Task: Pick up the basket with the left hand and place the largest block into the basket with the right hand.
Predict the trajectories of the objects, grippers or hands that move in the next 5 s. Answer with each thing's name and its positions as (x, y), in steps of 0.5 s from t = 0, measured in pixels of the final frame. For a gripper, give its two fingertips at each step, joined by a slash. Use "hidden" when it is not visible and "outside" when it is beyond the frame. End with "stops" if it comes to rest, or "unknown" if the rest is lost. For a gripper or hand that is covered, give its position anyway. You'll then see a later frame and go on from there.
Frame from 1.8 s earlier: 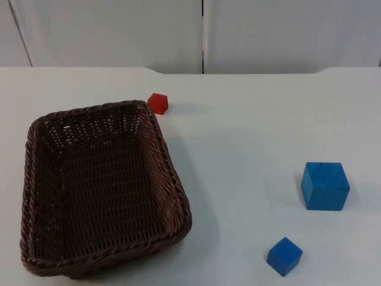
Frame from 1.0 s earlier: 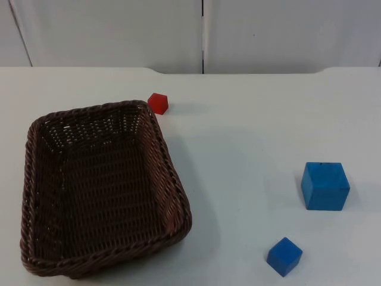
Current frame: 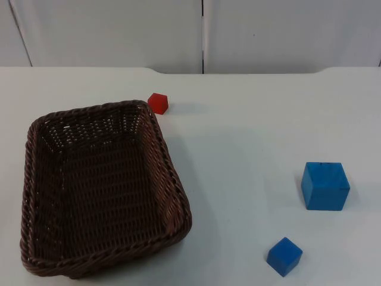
brown wicker basket: (102, 188) (102, 188) (102, 188) (102, 188) (102, 188) (102, 188) (102, 188) (102, 188) (102, 188) (104, 170) (106, 147)
left gripper: outside outside outside (45, 55)/(0, 74) (67, 80)/(0, 101) (72, 122)/(0, 144) (80, 151)/(11, 176) (74, 175)/(17, 193) (67, 198)/(24, 210) (66, 184)/(40, 191) (67, 160)/(57, 163)

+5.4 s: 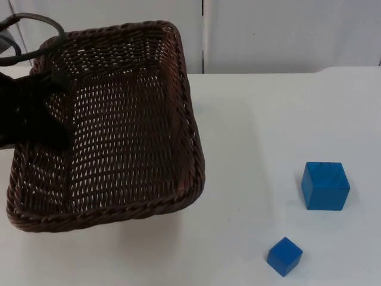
brown wicker basket: (107, 127) (129, 143) (150, 158) (163, 168) (164, 169) (165, 173) stops
left gripper: (70, 142)/(59, 145) (90, 150)/(79, 153) (110, 157)/(99, 161) (122, 163)/(112, 166) (123, 165)/(112, 168) (124, 169)/(114, 172) stops

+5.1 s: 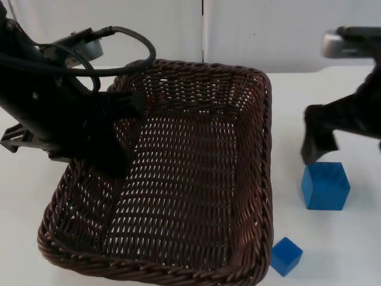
large blue cube: (325, 186) (325, 186) (325, 186) (347, 146) (368, 98) (380, 51) (367, 37) (312, 48) (221, 97) (215, 130) (216, 138)
right gripper: (306, 160)/(308, 119) (301, 181)/(301, 145) (296, 197)/(301, 166) (323, 158)/(325, 130) (353, 113)/(353, 86) (380, 67)/(380, 41) (357, 55)/(364, 27) (295, 68)/(310, 38) (207, 119)/(228, 88) (203, 143)/(225, 111) (220, 97)/(242, 63)

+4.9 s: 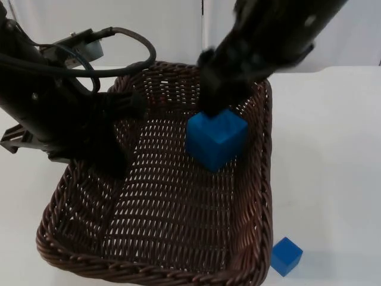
brown wicker basket: (165, 176) (164, 178) (165, 177) (171, 174) (187, 171) (192, 176) stops
large blue cube: (216, 137) (216, 139) (216, 138) (217, 139) (222, 144) (223, 150) stops
left gripper: (125, 172)/(114, 175) (125, 174)/(114, 177) (125, 173)/(114, 176) (132, 172)/(121, 175) (149, 172)/(140, 175) (155, 178)/(146, 180) (159, 178)/(136, 179) (165, 146)/(128, 150) (171, 107)/(120, 115) (165, 80)/(110, 92) (120, 67)/(56, 76)
right gripper: (208, 111)/(231, 75) (286, 67)/(308, 38) (359, 56)/(376, 29) (374, 42)/(380, 17) (370, 59)/(380, 34) (356, 69)/(380, 44) (349, 51)/(380, 25) (350, 39)/(380, 14) (353, 30)/(380, 6) outside outside

